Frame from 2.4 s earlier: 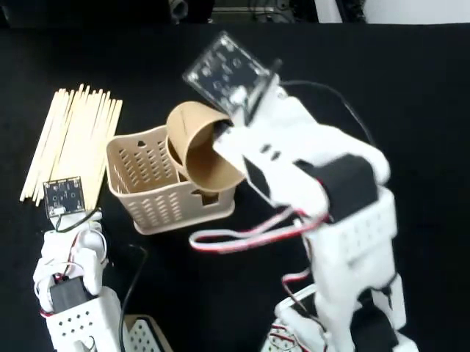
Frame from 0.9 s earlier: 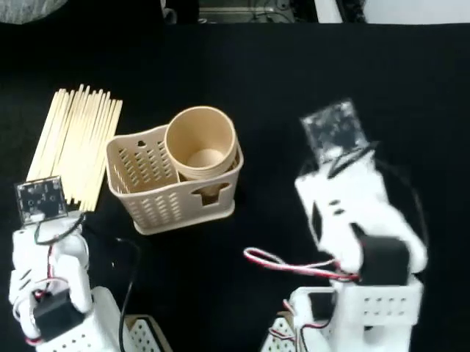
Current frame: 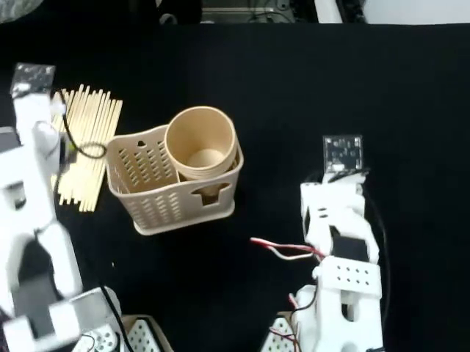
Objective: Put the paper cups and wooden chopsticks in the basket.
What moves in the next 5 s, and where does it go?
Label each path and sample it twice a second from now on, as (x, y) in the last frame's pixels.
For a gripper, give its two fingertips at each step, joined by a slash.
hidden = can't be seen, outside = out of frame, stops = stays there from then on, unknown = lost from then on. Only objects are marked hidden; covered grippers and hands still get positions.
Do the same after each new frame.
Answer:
wooden chopstick: (72, 145) (72, 145) (65, 143) (60, 133) (50, 126) (37, 124) (42, 109) (80, 93) (113, 121) (126, 157) (137, 179)
left gripper: (48, 147)/(75, 145) (54, 145)/(82, 141) (62, 142)/(70, 139) (59, 131)/(66, 130) (48, 127)/(55, 125) (34, 125)/(42, 124) (39, 110)/(48, 107) (78, 99)/(88, 95) (111, 126)/(125, 123) (93, 136)/(115, 133) (42, 123)/(65, 118)

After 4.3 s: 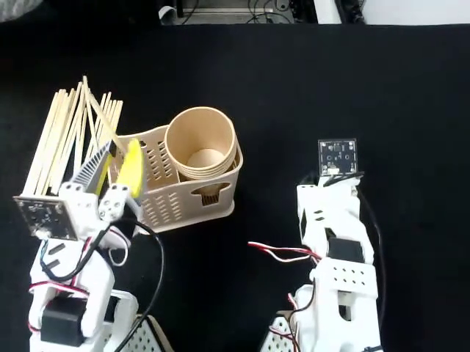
wooden chopstick: (122, 148) (133, 170) (141, 188) stops
wooden chopstick: (68, 141) (68, 141) (68, 141) (68, 141) (65, 140) (57, 131) (44, 117) (41, 104) (78, 96) (131, 129) (150, 150)
left gripper: (113, 141)/(135, 139) (63, 128)/(85, 124) (27, 118)/(52, 113) (48, 134)/(74, 129) (59, 141)/(74, 137) (54, 128)/(61, 127) (40, 116)/(47, 114) (37, 101)/(46, 99) (80, 108)/(91, 105) (117, 126)/(136, 125) (64, 132)/(100, 124)

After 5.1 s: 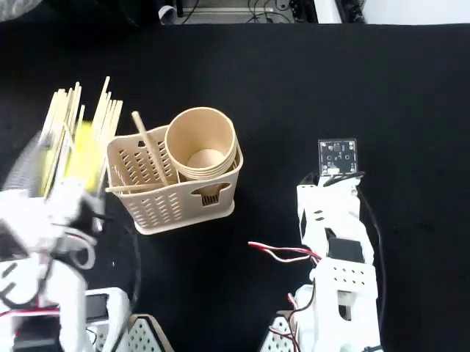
wooden chopstick: (151, 150) (135, 158) stops
wooden chopstick: (57, 144) (57, 144) (57, 144) (57, 145) (56, 146) (56, 138) (56, 130) (68, 122) (97, 147) (121, 173) (132, 193)
left gripper: (44, 132)/(85, 122) (15, 123)/(43, 115) (29, 136)/(60, 128) (42, 149)/(70, 140) (51, 145)/(62, 141) (53, 126)/(60, 125) (54, 110)/(63, 109) (48, 100)/(61, 94) (69, 121)/(93, 115) (73, 135)/(109, 129) (42, 129)/(81, 121)

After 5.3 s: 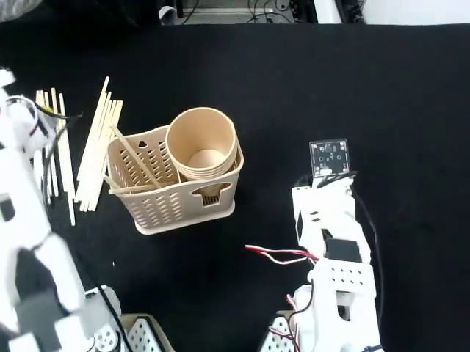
wooden chopstick: (59, 147) (59, 147) (53, 150) (43, 147) (37, 131) (48, 125) (83, 142) (122, 138) (134, 144) (145, 150) (152, 154)
left gripper: (15, 117)/(46, 109) (31, 133)/(68, 123) (43, 142)/(59, 137) (37, 135)/(44, 133) (31, 118)/(39, 116) (40, 117)/(49, 115) (68, 138)/(78, 136) (98, 134)/(109, 133) (64, 136)/(81, 133) (30, 138)/(53, 132) (15, 141)/(42, 133)

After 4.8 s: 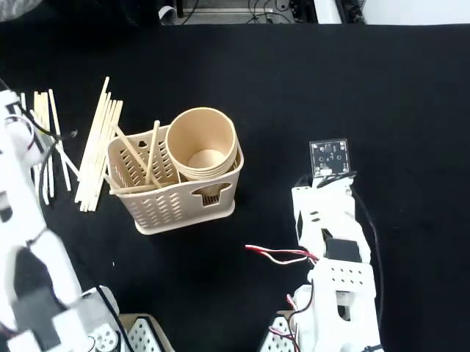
wooden chopstick: (48, 144) (48, 144) (46, 145) (38, 148) (38, 149) (39, 149) (42, 135) (68, 125) (123, 146) (141, 154) (137, 154)
left gripper: (10, 139)/(37, 132) (20, 144)/(48, 135) (26, 149)/(49, 140) (34, 148)/(41, 145) (33, 146)/(40, 143) (31, 136)/(39, 134) (36, 125)/(44, 122) (58, 119)/(72, 115) (101, 132)/(128, 129) (51, 130)/(85, 117) (3, 133)/(32, 119)

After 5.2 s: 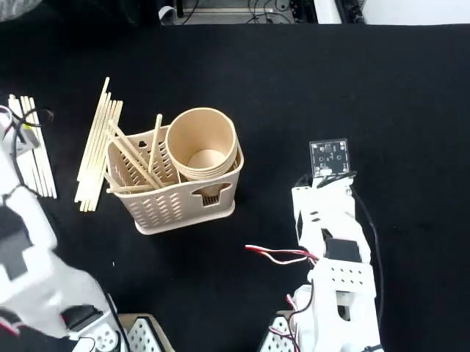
bunch of wooden chopsticks: (33, 147) (32, 148) (32, 148) (31, 149) (40, 138) (51, 125) (41, 122) (48, 128) (65, 123) (82, 108) (92, 99)
left gripper: (1, 139)/(25, 128) (10, 143)/(29, 134) (19, 146)/(33, 140) (28, 150)/(37, 147) (35, 136)/(44, 133) (46, 123)/(54, 121) (37, 124)/(48, 122) (31, 118)/(44, 111) (47, 113)/(61, 106) (77, 112)/(90, 108) (95, 111)/(108, 109)

